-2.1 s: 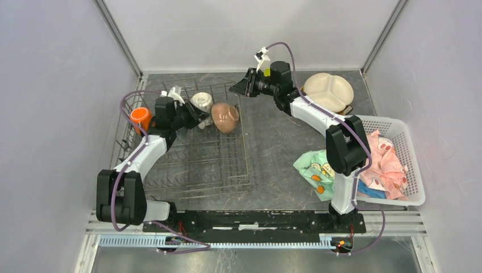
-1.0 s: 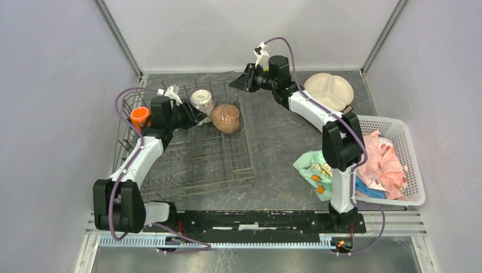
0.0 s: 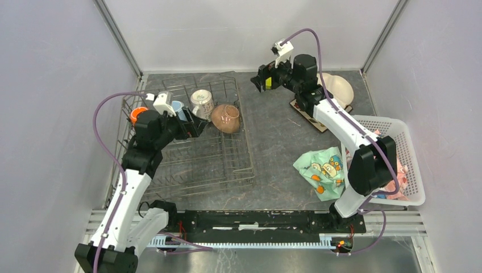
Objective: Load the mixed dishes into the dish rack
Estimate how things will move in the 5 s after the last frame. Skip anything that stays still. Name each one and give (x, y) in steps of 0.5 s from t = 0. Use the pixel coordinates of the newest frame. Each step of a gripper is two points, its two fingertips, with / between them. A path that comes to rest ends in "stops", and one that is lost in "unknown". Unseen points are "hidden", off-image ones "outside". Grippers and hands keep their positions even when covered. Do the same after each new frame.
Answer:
yellow-green bowl: (268, 76) (268, 76) (268, 76) hidden (269, 78) (271, 80) (274, 79) (272, 69) (245, 84) (224, 108) (222, 115)
robot's left gripper: (189, 122)/(206, 121) (181, 133)/(200, 130) (182, 134)/(201, 131) (186, 135)/(204, 133) (184, 135)/(203, 133) (184, 134)/(202, 132) (180, 132)/(199, 130) (200, 126)/(215, 130) (208, 114)/(219, 126) (207, 115)/(219, 136) (206, 113)/(219, 135)
robot's right gripper: (253, 78)/(270, 67) (267, 96)/(276, 85) (266, 100)/(273, 87) (264, 93)/(271, 79) (265, 91)/(268, 84) (264, 93)/(264, 93) (269, 92)/(269, 92) (267, 77)/(267, 77) (241, 98)/(241, 98) (230, 117)/(230, 117) (226, 122)/(226, 122)

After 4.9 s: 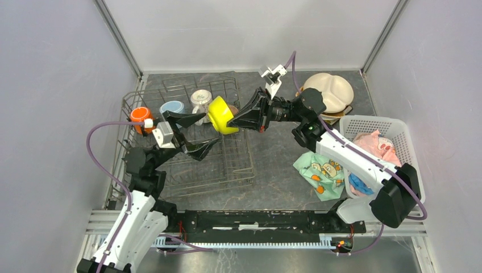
yellow-green bowl: (222, 115) (218, 114) (229, 105) (233, 121) (231, 133) (228, 139) (227, 141) (226, 141) (225, 138) (223, 133) (218, 123)
robot's left gripper: (206, 113)/(219, 135) (197, 114)/(213, 130) (197, 118)/(212, 134) (210, 118)/(220, 145) (218, 114)/(221, 142) (224, 119)/(224, 146) (226, 126)/(224, 150) (225, 128)/(224, 149) (221, 127)/(222, 146) (221, 124)/(223, 142) (217, 121)/(223, 136)
robot's right gripper: (227, 122)/(227, 122) (222, 120)/(222, 120) (231, 110)/(231, 110) (240, 124)/(240, 124) (235, 140)/(235, 140) (232, 143)/(232, 143) (230, 142)/(230, 142) (230, 142)/(230, 142) (225, 137)/(224, 135) (225, 121)/(224, 117) (229, 101)/(230, 94)

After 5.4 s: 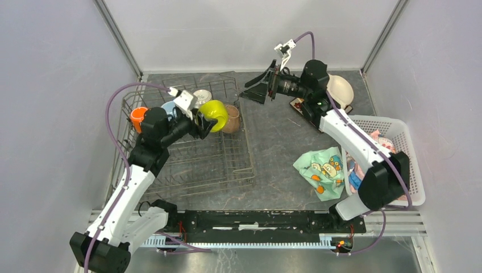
yellow-green bowl: (214, 115) (215, 116) (218, 124) (221, 134) (224, 138) (226, 141) (227, 142) (230, 143) stops
robot's left gripper: (205, 111)/(217, 119) (206, 113)/(217, 111) (210, 128)/(220, 123) (214, 135)/(223, 129) (219, 140)/(229, 134) (220, 141)/(230, 135) (220, 142)/(230, 136) (218, 143)/(231, 136) (212, 136)/(226, 131) (193, 120)/(213, 117) (181, 135)/(202, 134)
robot's right gripper: (240, 93)/(246, 84) (256, 108)/(269, 98) (263, 111)/(278, 99) (264, 114)/(279, 102) (264, 115)/(279, 104) (265, 115)/(280, 103) (267, 115)/(282, 102) (268, 115)/(284, 103) (276, 113)/(295, 106) (289, 112)/(310, 108) (301, 112)/(310, 108)

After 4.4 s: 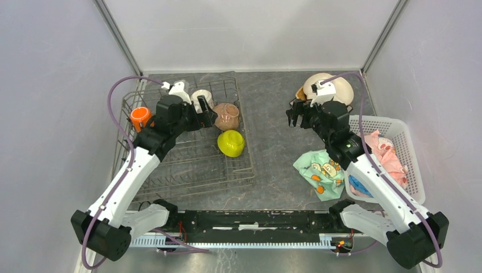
robot's left gripper: (196, 118)/(216, 115) (183, 135)/(204, 134) (175, 132)/(197, 131) stops
robot's right gripper: (288, 111)/(308, 107) (297, 114)/(309, 110) (308, 103)/(316, 100) (321, 93)/(331, 92) (349, 91)/(360, 96) (348, 97)/(356, 102) (346, 99)/(351, 104) (344, 98)/(349, 105) (343, 97)/(346, 102) (343, 99)/(344, 101) (344, 96)/(345, 98)

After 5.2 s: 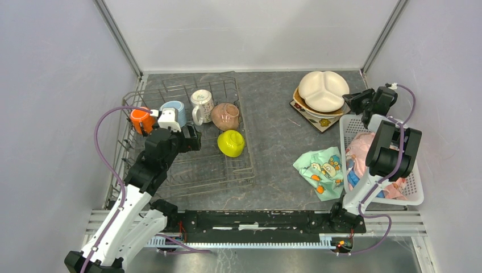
robot's right gripper: (344, 96)/(345, 98) (341, 97)/(345, 103) (340, 99)/(343, 103) (339, 101)/(343, 105) (344, 99)/(351, 102) (309, 107)/(317, 101) (315, 113)/(318, 106) (316, 113)/(318, 108) (317, 111)/(317, 110) (316, 111)/(316, 109) (313, 115)/(314, 113)

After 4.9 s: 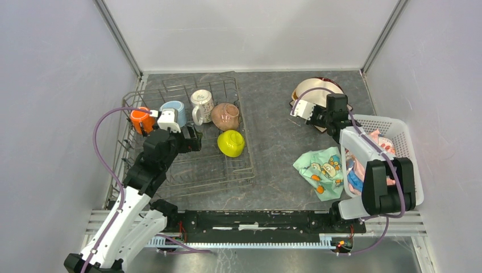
cream divided plate: (319, 97) (319, 97) (320, 97) (317, 96) (306, 96) (296, 96) (275, 98) (252, 100) (229, 103) (214, 104) (206, 106)
robot's left gripper: (179, 133)/(200, 133) (179, 132)/(200, 132) (179, 132)/(200, 132) (179, 132)/(200, 132) (179, 132)/(200, 131) (184, 115)/(204, 113) (197, 110)/(215, 107) (205, 102)/(220, 99) (200, 101)/(206, 99) (192, 101)/(194, 100) (178, 101)/(181, 100)
robot's right gripper: (313, 114)/(314, 113) (310, 117)/(312, 113) (309, 117)/(311, 113) (312, 118)/(312, 117) (308, 120)/(308, 119) (294, 118)/(294, 118) (268, 116)/(268, 116) (239, 130)/(239, 130) (230, 130)/(230, 130) (223, 132)/(223, 130) (214, 134)/(212, 125)

